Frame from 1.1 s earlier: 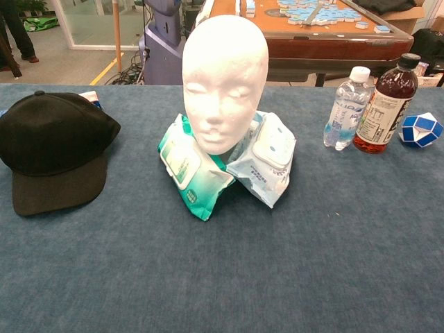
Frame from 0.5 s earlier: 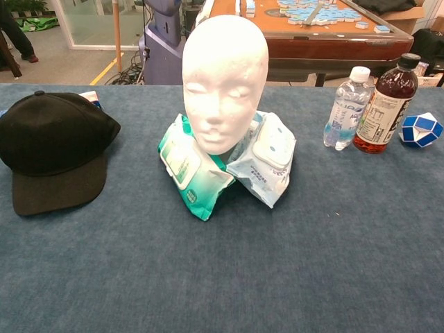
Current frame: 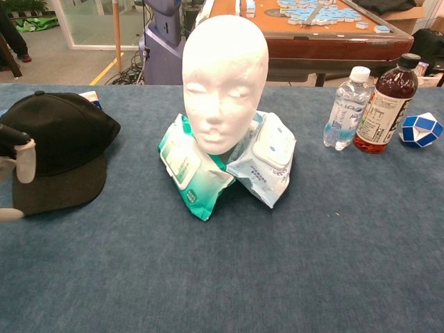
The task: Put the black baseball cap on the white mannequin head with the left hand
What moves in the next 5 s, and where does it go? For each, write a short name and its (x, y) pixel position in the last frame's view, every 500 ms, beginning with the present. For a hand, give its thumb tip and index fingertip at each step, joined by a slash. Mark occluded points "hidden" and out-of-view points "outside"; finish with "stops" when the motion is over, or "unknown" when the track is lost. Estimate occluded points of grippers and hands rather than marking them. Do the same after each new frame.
black baseball cap: (56, 150) (56, 150) (56, 150) (56, 150) (55, 147) (50, 136) (41, 118) (42, 109) (43, 104) (43, 103) (49, 102)
left five-fingered robot hand: (22, 214)/(26, 180) (62, 216)/(59, 190) (68, 216)/(67, 194) (63, 217)/(62, 195) (55, 214)/(54, 192) (40, 198)/(40, 172) (19, 172)/(27, 139) (16, 153)/(17, 125) (15, 135)/(8, 116) (15, 128)/(11, 117) (15, 119)/(12, 110)

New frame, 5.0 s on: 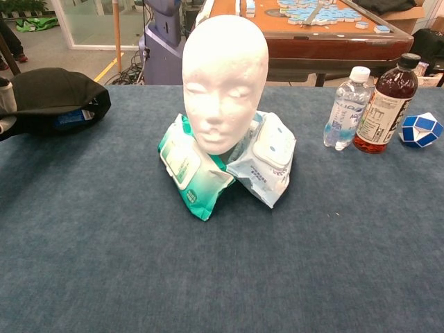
black baseball cap: (49, 102) (51, 98) (41, 77) (31, 39) (51, 0) (148, 0) (203, 0) (222, 21) (224, 49) stops
left five-fingered robot hand: (15, 119)/(12, 110) (4, 100)/(2, 91) (0, 62)/(0, 52) (0, 19)/(0, 8) outside outside (213, 0)/(222, 0) (210, 38)/(225, 14) (195, 96)/(222, 33) (131, 124)/(170, 32) (57, 128)/(79, 36)

